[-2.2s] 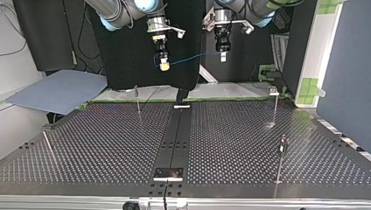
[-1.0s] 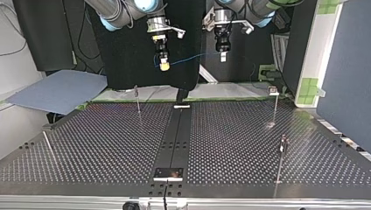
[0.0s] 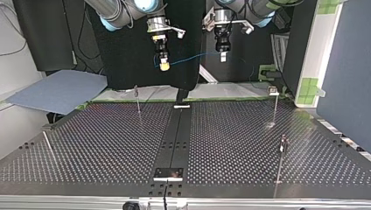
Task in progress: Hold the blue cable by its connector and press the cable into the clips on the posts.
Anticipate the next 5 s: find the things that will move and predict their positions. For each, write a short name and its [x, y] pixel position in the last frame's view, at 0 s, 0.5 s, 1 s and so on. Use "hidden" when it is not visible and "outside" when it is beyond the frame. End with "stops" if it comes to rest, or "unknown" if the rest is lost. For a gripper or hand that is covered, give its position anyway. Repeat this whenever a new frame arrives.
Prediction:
blue cable: [217, 53] [217, 53] [217, 53] [217, 53] [217, 53] [217, 53] [217, 52] [217, 49] [217, 47] stops
robot's left gripper: [223, 60] [223, 60] [223, 60] [223, 60] [223, 60] [223, 60] [223, 60] [223, 55] stops
robot's right gripper: [166, 67] [166, 67] [166, 67] [166, 67] [166, 67] [166, 67] [166, 67] [171, 62] [171, 56] stops

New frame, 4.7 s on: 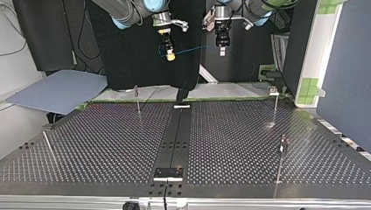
blue cable: [217, 47] [220, 45] [223, 53] [226, 63] [230, 74] [239, 84] [246, 89] [255, 101] [263, 113] [267, 119] [271, 126]
robot's left gripper: [223, 55] [224, 52] [231, 58] [235, 71] [244, 81] [257, 93] [262, 98] [271, 113] [286, 123] [302, 136] [302, 139]
robot's right gripper: [171, 56] [178, 59] [190, 65] [187, 73] [182, 86] [184, 96] [194, 105] [197, 118] [200, 123] [202, 126] [198, 129]

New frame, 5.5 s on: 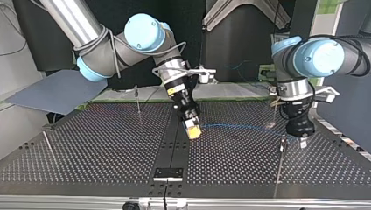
blue cable: [275, 133] [276, 134] [277, 135] [276, 143] [274, 148] [272, 147] [271, 147] [269, 148] [267, 149] stops
robot's left gripper: [304, 146] [305, 149] [308, 152] [315, 162] [318, 169] [313, 170] [311, 169] [301, 159] [291, 139] [289, 126] [304, 133]
robot's right gripper: [197, 131] [193, 133] [188, 134] [180, 141] [175, 148] [173, 154] stops

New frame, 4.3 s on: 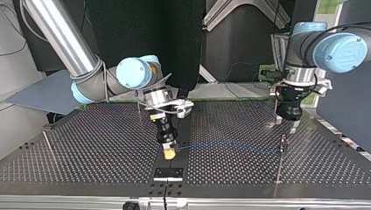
robot's left gripper: [286, 127] [303, 133] [298, 131] [289, 129] [290, 129] [291, 129] [290, 129] [286, 129] [268, 135] [249, 146] [258, 149]

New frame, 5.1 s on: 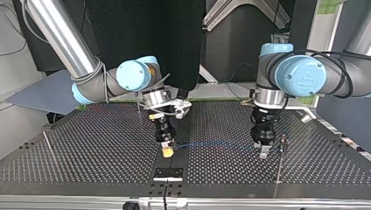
robot's left gripper: [260, 151] [261, 158] [261, 162] [257, 162] [260, 168] [256, 164] [255, 163] [258, 161] [258, 160] [254, 158] [252, 158]

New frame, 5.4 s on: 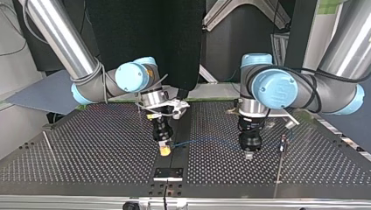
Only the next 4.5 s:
blue cable: [268, 149] [267, 142] [267, 137] [267, 135] [267, 133] [266, 132] [263, 133] [258, 135] [254, 130] [254, 129]
robot's left gripper: [249, 157] [237, 145] [228, 129] [221, 110] [217, 97] [205, 91] [187, 92] [168, 83] [163, 79] [160, 78]
robot's right gripper: [168, 148] [170, 137] [170, 121] [170, 111] [165, 101] [164, 84] [153, 76] [141, 70] [136, 71] [135, 75]

